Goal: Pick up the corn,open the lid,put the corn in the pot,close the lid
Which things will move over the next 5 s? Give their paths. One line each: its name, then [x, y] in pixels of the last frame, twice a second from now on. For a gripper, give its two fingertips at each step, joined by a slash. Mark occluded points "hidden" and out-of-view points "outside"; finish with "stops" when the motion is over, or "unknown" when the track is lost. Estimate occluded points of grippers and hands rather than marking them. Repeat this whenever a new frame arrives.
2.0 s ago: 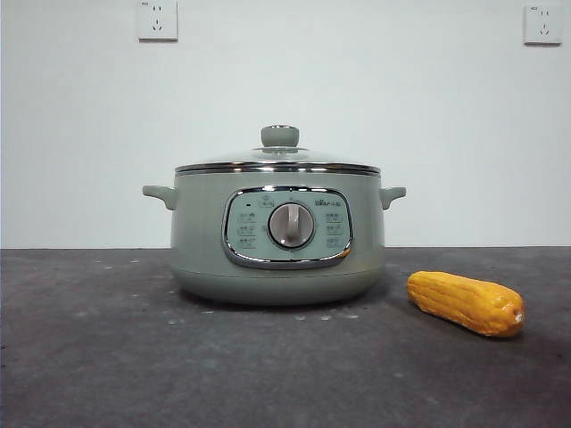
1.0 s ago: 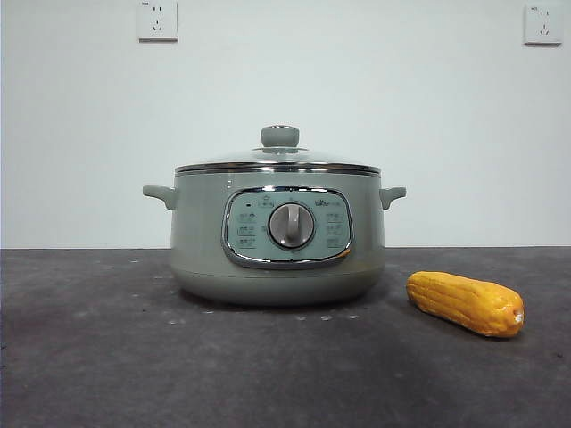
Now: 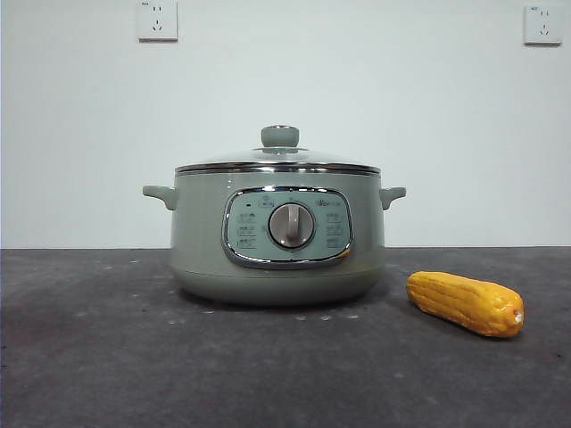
yellow corn cob: [466, 304] [466, 304] [466, 304] [466, 304] [468, 303] [470, 277] [489, 164] hidden hidden hidden hidden
left gripper: outside outside outside outside outside outside outside outside [249, 116]/[302, 99] [253, 149]/[306, 139] [264, 146]/[301, 140]
right gripper: outside outside [485, 112]/[567, 151] [448, 225]/[533, 241] [459, 292]/[516, 291] [468, 283]/[506, 274] [487, 166]/[528, 157] outside outside outside outside

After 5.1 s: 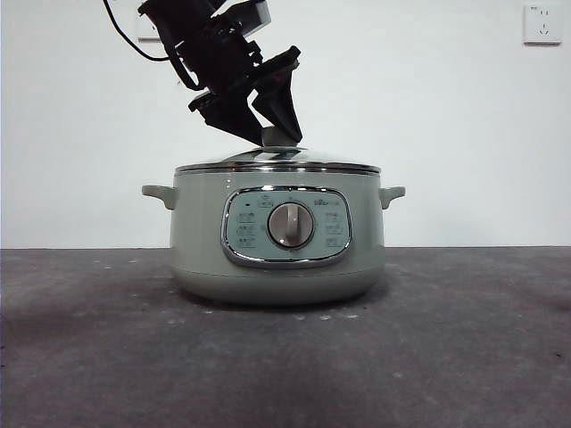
yellow corn cob: hidden hidden hidden [316, 90] [280, 177] hidden hidden hidden hidden hidden hidden
glass pot lid with green knob: [278, 155] [270, 130] [203, 33] [139, 0] hidden hidden hidden hidden [194, 20] [259, 131] [271, 152]
left gripper: [266, 145]/[300, 140] [256, 113]/[291, 106] [225, 29]/[261, 21] outside outside outside outside outside outside [249, 112]/[282, 107] [262, 137]/[293, 132]
right gripper: outside outside outside [313, 91]/[344, 93] [275, 199]/[300, 197] [263, 209]/[312, 213] outside outside outside outside outside

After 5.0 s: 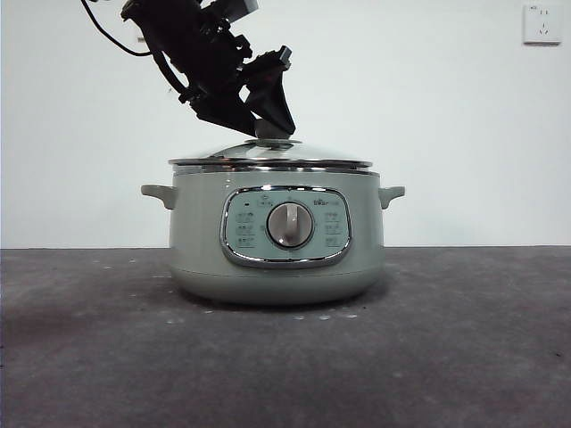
left gripper: [261, 137]/[293, 132] [266, 138]/[298, 133] [265, 145]/[297, 140] [263, 140]/[303, 134] [259, 86]/[298, 70] outside outside outside outside outside outside

